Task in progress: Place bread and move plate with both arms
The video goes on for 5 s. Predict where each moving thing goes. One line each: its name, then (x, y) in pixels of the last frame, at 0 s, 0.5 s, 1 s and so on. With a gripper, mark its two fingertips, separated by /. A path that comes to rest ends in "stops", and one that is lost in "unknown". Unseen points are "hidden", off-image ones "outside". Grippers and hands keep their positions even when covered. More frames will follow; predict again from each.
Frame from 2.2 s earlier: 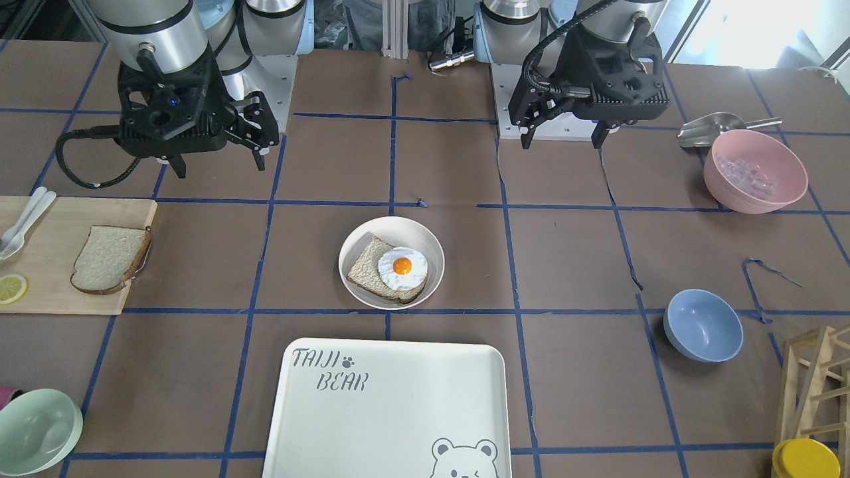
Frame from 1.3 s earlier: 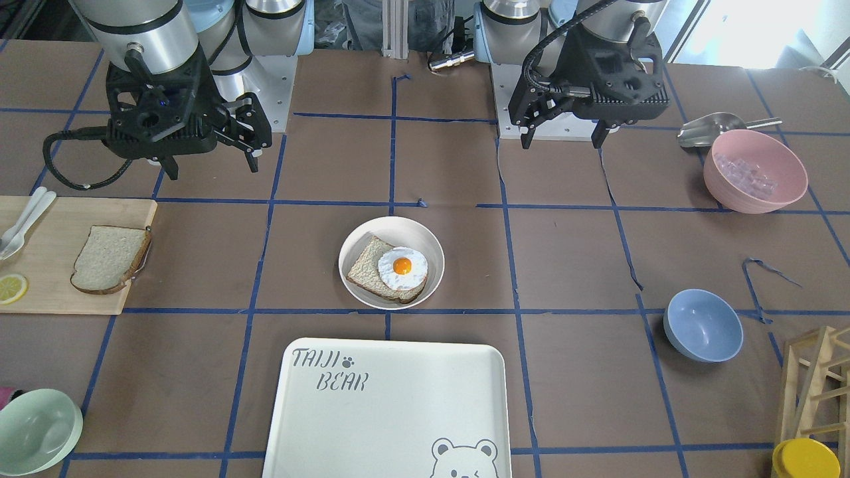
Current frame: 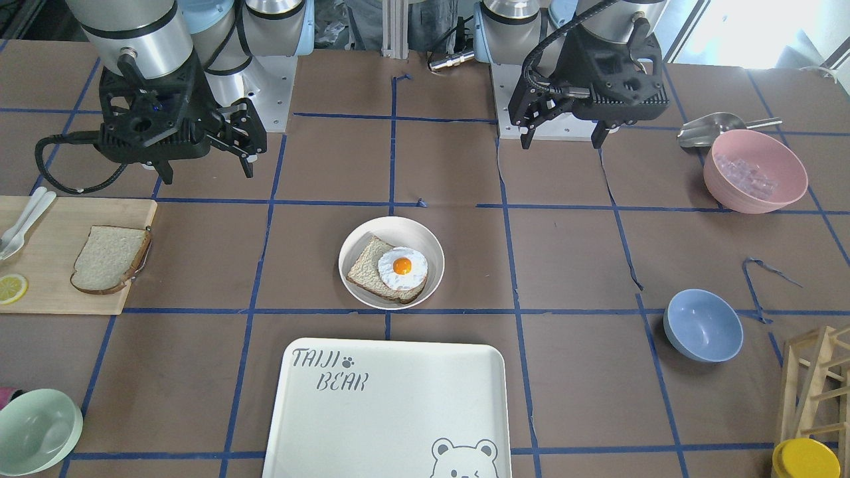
robot's left gripper: (591, 144)/(526, 145) (591, 144)/(527, 145) (592, 147)/(527, 148) (563, 175)/(503, 174) (569, 177)/(508, 176) (579, 170)/(515, 169) (584, 169)/(519, 168) stops
robot's right gripper: (246, 173)/(173, 178) (241, 173)/(169, 178) (196, 198)/(130, 194) (170, 227)/(112, 217) (164, 250)/(112, 239) (163, 256)/(114, 246) (154, 255)/(114, 247) (148, 254)/(115, 247) (141, 252)/(121, 248) (135, 250)/(130, 249) (136, 250)/(131, 249)

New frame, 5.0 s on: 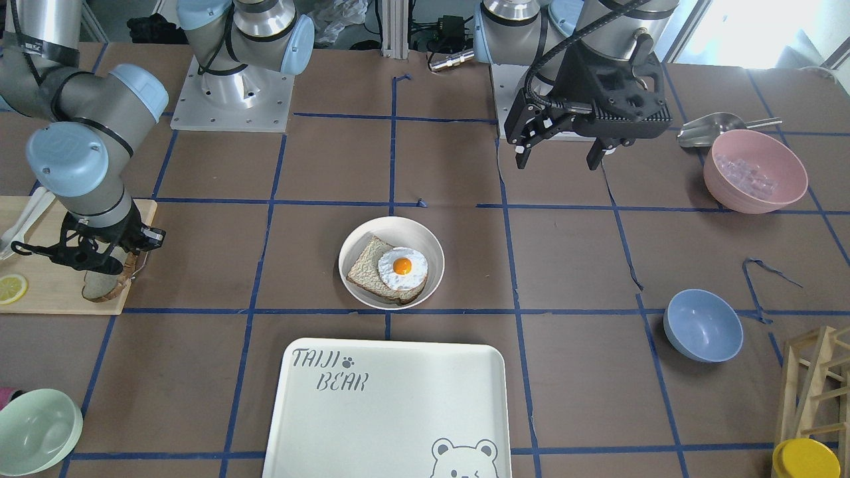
bread slice: (109, 271) (199, 265) (288, 260) (361, 254) (386, 256) (385, 263) (387, 270) stops
robot's left gripper: (586, 165)/(521, 165) (586, 165)/(522, 165) (586, 165)/(522, 165) (586, 165)/(522, 165) (586, 165)/(522, 165) (586, 165)/(522, 165) (590, 163)/(525, 163) (586, 170)/(526, 171) (536, 207)/(486, 207) (486, 232)/(446, 229) (464, 243)/(433, 241)
robot's right gripper: (137, 250)/(131, 249) (184, 242)/(181, 241) (313, 234)/(310, 234) (397, 231)/(395, 231) (408, 237)/(405, 236) (407, 242)/(404, 242) (403, 244)/(399, 243) (405, 254)/(375, 247) (360, 237)/(302, 229) (270, 189)/(197, 195) (252, 171)/(178, 178)

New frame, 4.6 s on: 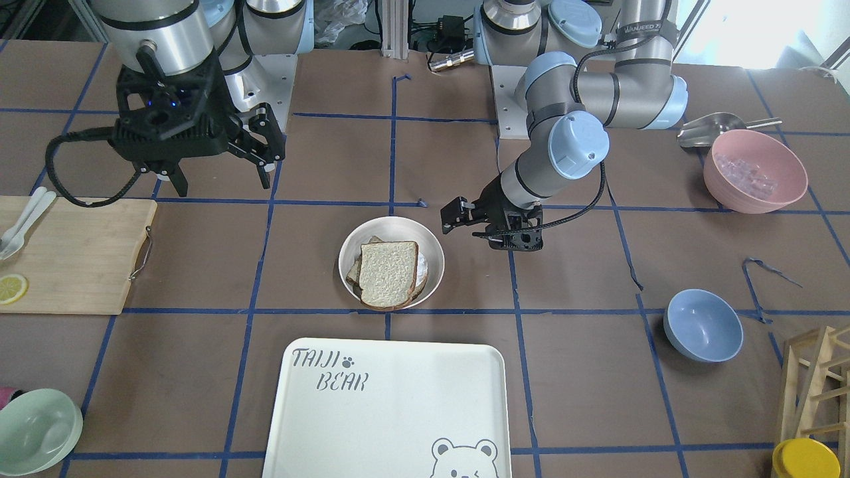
bread slice: (388, 275) (388, 275) (388, 275) (389, 277) (395, 299) (404, 352) (402, 397) (400, 429) stops
white plate with egg toast: (390, 263) (390, 263) (390, 263) (390, 265) (394, 286) (400, 338) (398, 383) (396, 415) stops
robot's left gripper: (480, 233)/(442, 230) (459, 245)/(432, 243) (448, 252)/(432, 251) (439, 253)/(437, 253) (442, 269)/(440, 268) (456, 327)/(454, 327) (452, 379)/(450, 379) (455, 392)/(447, 394) (478, 378)/(445, 385) (497, 290)/(450, 296) (524, 192)/(473, 196)
robot's right gripper: (259, 179)/(183, 187) (251, 173)/(179, 180) (233, 180)/(161, 184) stops

